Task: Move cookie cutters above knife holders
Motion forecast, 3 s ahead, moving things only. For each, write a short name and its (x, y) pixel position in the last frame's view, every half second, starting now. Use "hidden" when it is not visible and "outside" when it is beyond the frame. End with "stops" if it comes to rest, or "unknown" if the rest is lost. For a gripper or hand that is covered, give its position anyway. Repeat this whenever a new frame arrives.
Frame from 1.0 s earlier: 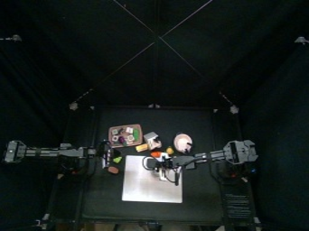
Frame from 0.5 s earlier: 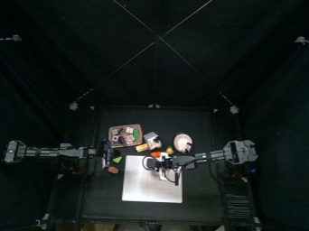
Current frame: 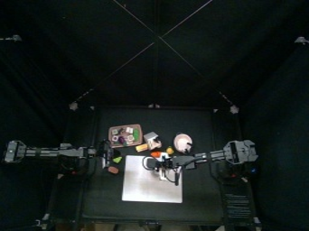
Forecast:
metal cookie cutters: (156, 171) (158, 167) (164, 154) (170, 130) (167, 126) stops
robot's right gripper: (158, 168) (159, 164) (169, 149) (173, 128) (168, 125) (167, 127) (166, 129)

